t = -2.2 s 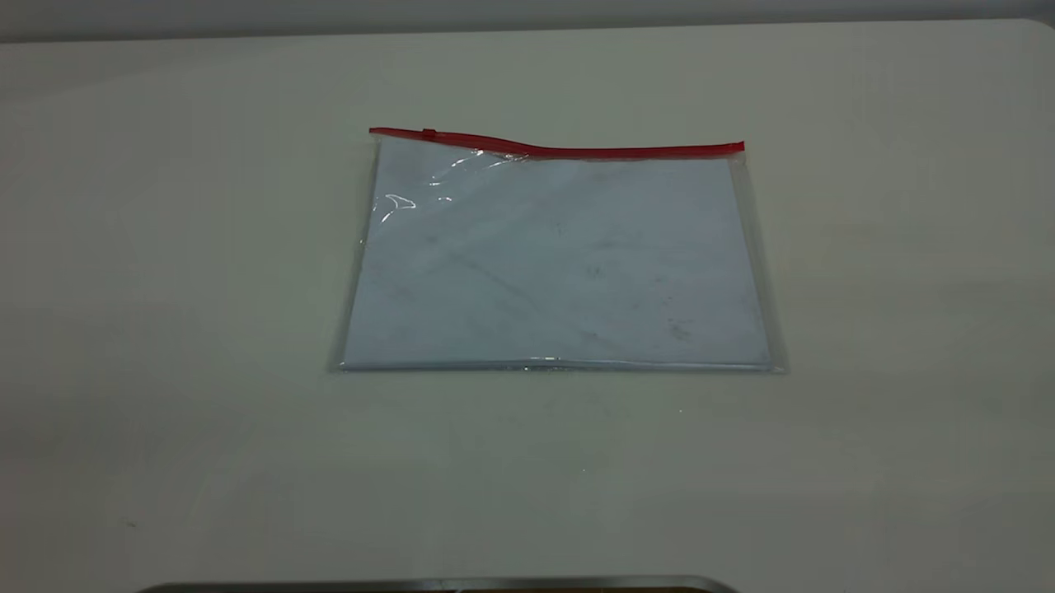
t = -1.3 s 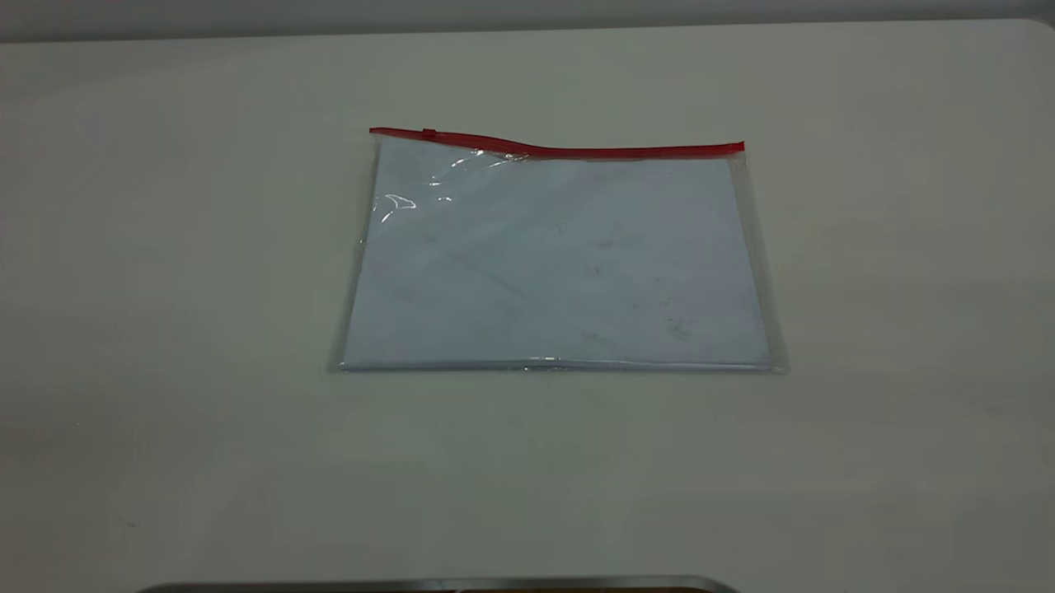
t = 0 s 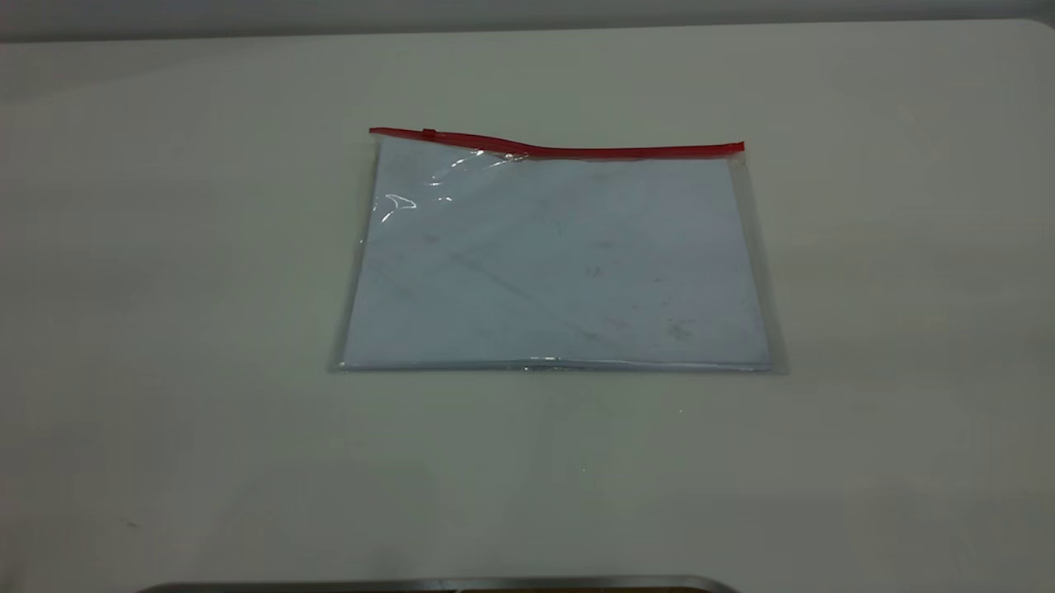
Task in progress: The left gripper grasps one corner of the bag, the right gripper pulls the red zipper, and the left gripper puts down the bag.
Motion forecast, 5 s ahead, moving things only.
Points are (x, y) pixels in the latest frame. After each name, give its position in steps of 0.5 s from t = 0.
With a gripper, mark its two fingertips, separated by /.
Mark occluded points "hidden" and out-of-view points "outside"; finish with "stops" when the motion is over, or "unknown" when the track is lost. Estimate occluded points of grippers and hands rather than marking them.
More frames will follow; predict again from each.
clear plastic bag with red zipper: (557, 257) (557, 257) (557, 257) (557, 257) (557, 257) (557, 257) (557, 257) (557, 252) (552, 250) (523, 269) (522, 278)
robot's left gripper: outside outside (156, 19)/outside (244, 132)/(296, 114) (335, 156)/(380, 141) (371, 162)/(410, 147) (384, 180)/(419, 163) (411, 163)/(415, 161) (425, 142)/(425, 145) (413, 133)/(412, 137) (436, 126)/(434, 131)
robot's right gripper: outside outside outside outside outside outside outside outside (1011, 26)/outside (774, 79)/(834, 61) (599, 137)/(635, 110)

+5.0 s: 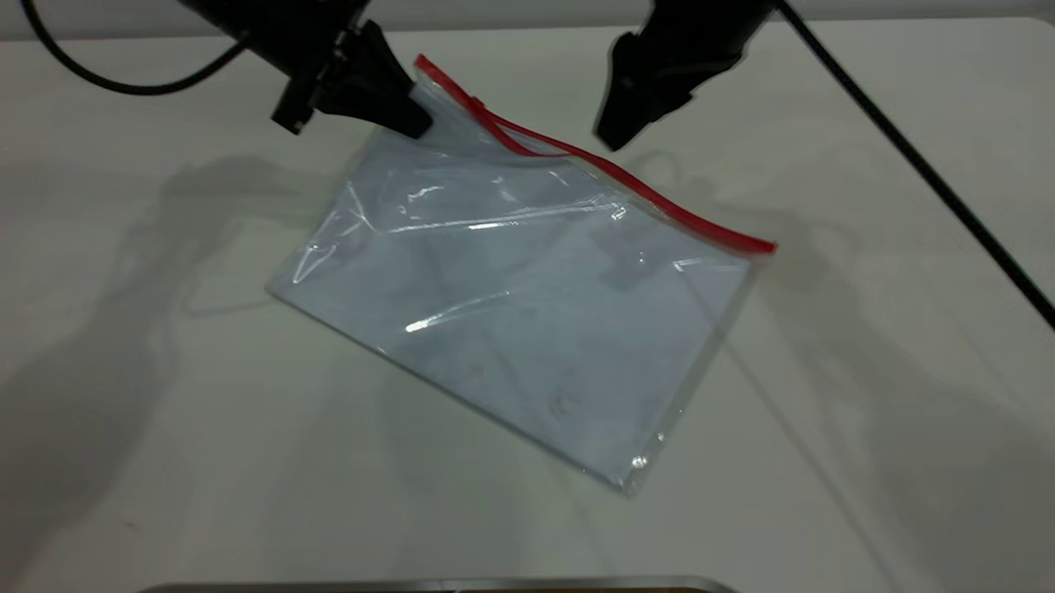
clear plastic bag with red zipper: (518, 275) (571, 313) (582, 310) (593, 308) (597, 311) (601, 313) (593, 310) (570, 280) (546, 260) (541, 266) (516, 264)
robot's left gripper: (431, 125)/(429, 129) (496, 142)/(494, 146) (527, 114)/(525, 118) (527, 115)/(526, 119) (535, 109)/(534, 114) (556, 105)/(555, 109) (548, 102)/(547, 105) (517, 83)/(516, 87) (462, 68)/(463, 71) (436, 101)/(436, 104) (427, 105)/(428, 110)
robot's right gripper: (610, 137)/(648, 110) (534, 114)/(562, 88) (535, 114)/(562, 89) (552, 103)/(558, 97) (580, 114)/(582, 113) (622, 133)/(624, 132) (625, 144)/(627, 142) (648, 163)/(651, 161) (697, 207)/(700, 204) (809, 238)/(813, 233) (795, 225)/(806, 213)

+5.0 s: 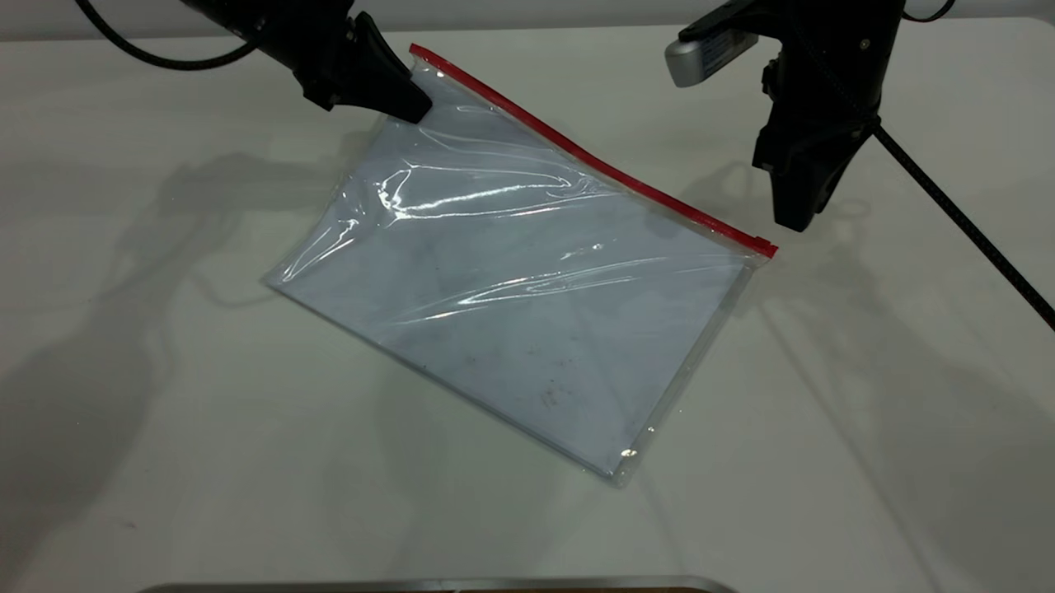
robot's left gripper: (427, 105)/(428, 110) (394, 69)/(420, 89) outside outside stops
robot's right gripper: (792, 225)/(806, 211) (742, 174)/(777, 144) outside outside stops

